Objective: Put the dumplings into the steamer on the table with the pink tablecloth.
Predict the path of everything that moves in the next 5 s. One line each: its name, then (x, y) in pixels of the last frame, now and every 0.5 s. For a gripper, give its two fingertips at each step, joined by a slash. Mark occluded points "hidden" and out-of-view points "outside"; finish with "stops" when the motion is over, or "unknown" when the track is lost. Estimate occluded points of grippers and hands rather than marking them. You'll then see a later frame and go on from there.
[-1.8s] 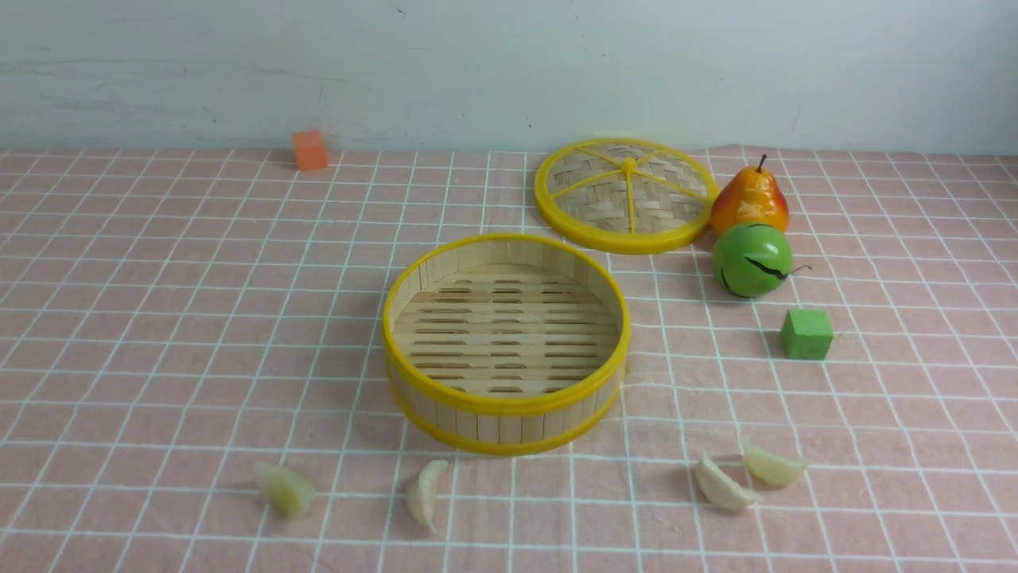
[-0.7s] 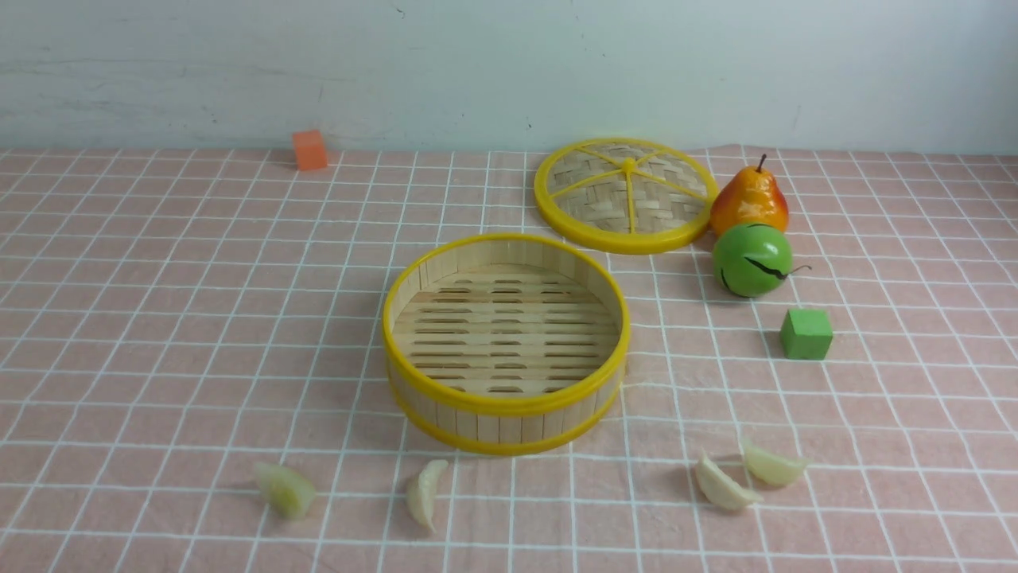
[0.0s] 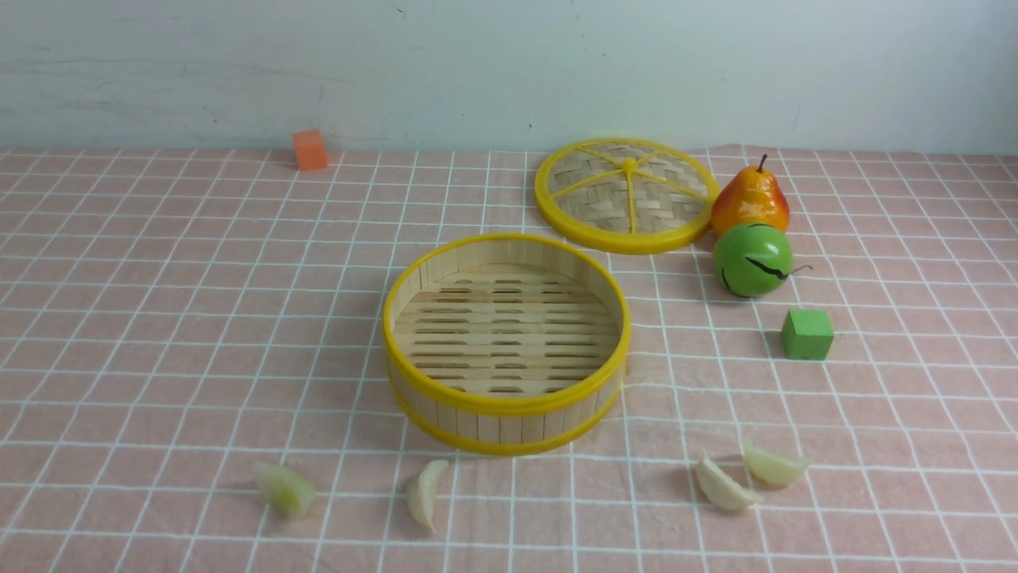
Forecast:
pale green dumpling: (286, 490) (286, 490) (286, 490) (286, 490) (286, 490) (286, 490) (289, 493) (293, 493) (409, 280) (499, 313) (514, 319)
robot's left gripper: outside outside outside/(21, 541) (18, 541)/outside (17, 535)/(24, 527) (174, 509)/(177, 508) (228, 505)/(315, 485) (283, 486)/(320, 475) (409, 263)/(446, 266) (513, 302)/(543, 306) (453, 255)/(516, 267)
robot's right gripper: outside outside outside outside outside (876, 546)/(877, 545) outside outside outside outside outside

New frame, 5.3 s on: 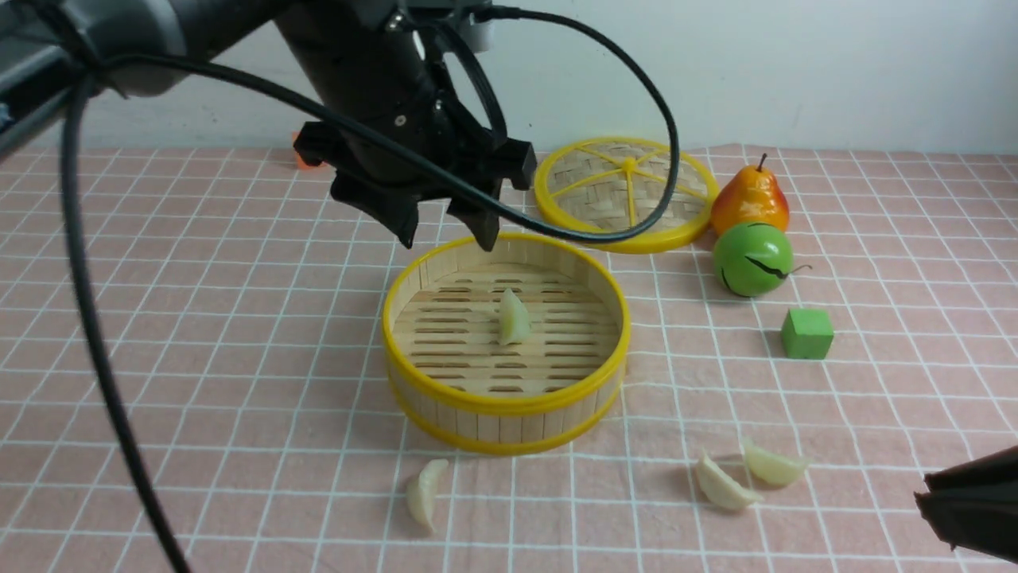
pale green dumpling: (512, 318) (512, 317) (512, 315) (520, 307) (527, 298) stops
white dumpling: (426, 493) (425, 496) (420, 501) (435, 418) (451, 335) (463, 287) (470, 294) (477, 300) stops
white dumpling: (724, 485) (724, 485) (724, 485) (724, 485) (724, 485) (724, 485) (724, 485) (724, 485) (724, 490) (725, 501) (668, 398)
bamboo steamer with yellow rim: (506, 342) (506, 342) (506, 342) (514, 332) (522, 321) stops
robot's left gripper: (417, 228)/(489, 239) (333, 447)/(404, 461) (377, 498)/(436, 507) (417, 417)/(439, 421) (464, 305)/(486, 309) (460, 298)/(481, 298) (439, 234)/(494, 237) (335, 34)/(335, 34) (92, 309)/(92, 309) outside outside
robot's right gripper: (928, 519)/(935, 504) (908, 548)/(916, 529) (906, 571)/(914, 552) outside/(927, 556) outside/(930, 558) outside/(925, 570) (882, 538)/(898, 522) (687, 470)/(732, 432) (672, 492)/(714, 450) (682, 525)/(719, 492) (633, 375)/(658, 358)

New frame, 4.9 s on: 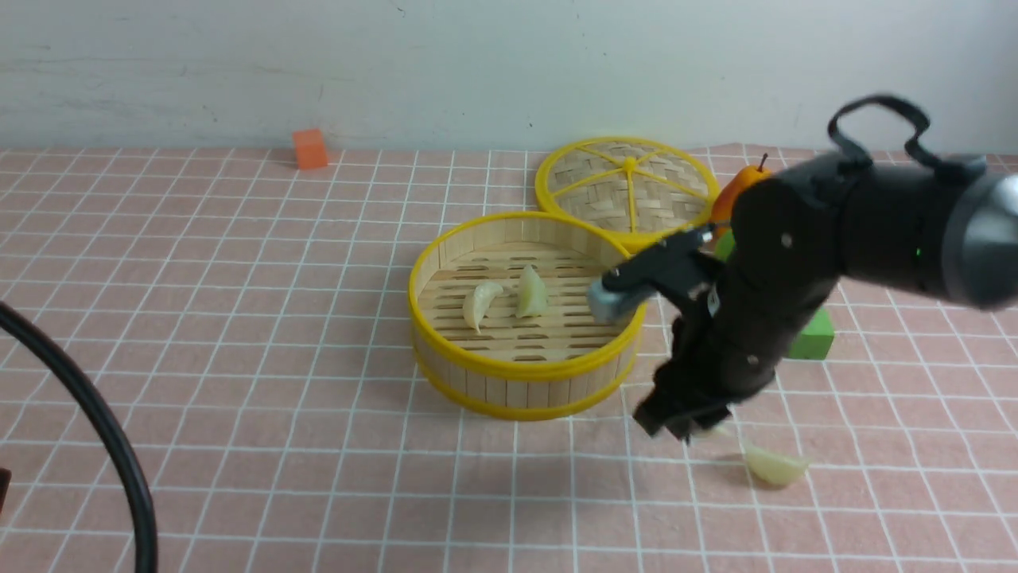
pale green dumpling: (531, 293) hidden hidden (525, 315) stops
white dumpling: (482, 304) (482, 304) (482, 309) (476, 322) stops
white dumpling: (700, 419) (541, 317) (541, 353) (529, 366) stops
pale green dumpling: (775, 466) (775, 466) (775, 466) (775, 466) (775, 466) (749, 447) (685, 398) (621, 349) (576, 322) (566, 325) (566, 325)
bamboo steamer with yellow rim: (527, 315) (527, 315) (527, 320) (523, 334) stops
robot's left gripper: outside outside outside outside outside outside (0, 474)/(1, 474) (5, 463)/(8, 464) (1, 557)/(4, 558) outside outside
robot's right gripper: (672, 434)/(695, 415) (517, 320)/(542, 309) (507, 367)/(552, 349) (500, 355)/(545, 328) (769, 431)/(813, 406) (747, 487)/(791, 446) (751, 459)/(769, 439) (607, 299)/(630, 287) (547, 327)/(579, 315) (606, 221)/(634, 208) (791, 215)/(791, 214)

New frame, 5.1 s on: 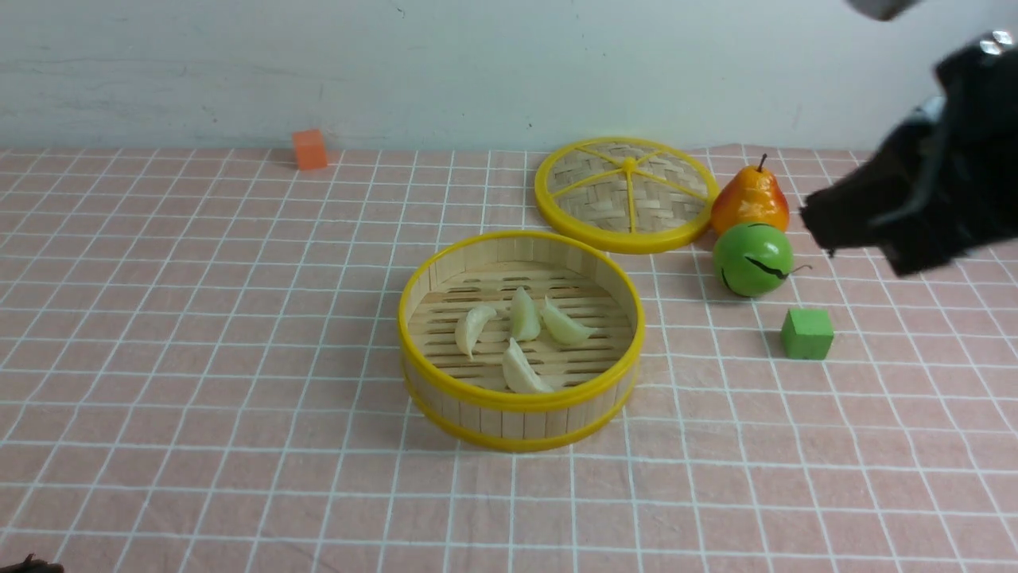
robot's left gripper: outside outside outside outside outside outside outside (32, 551)/(38, 552) outside outside outside
robot's right gripper: (807, 224)/(807, 224) outside outside outside outside outside stops

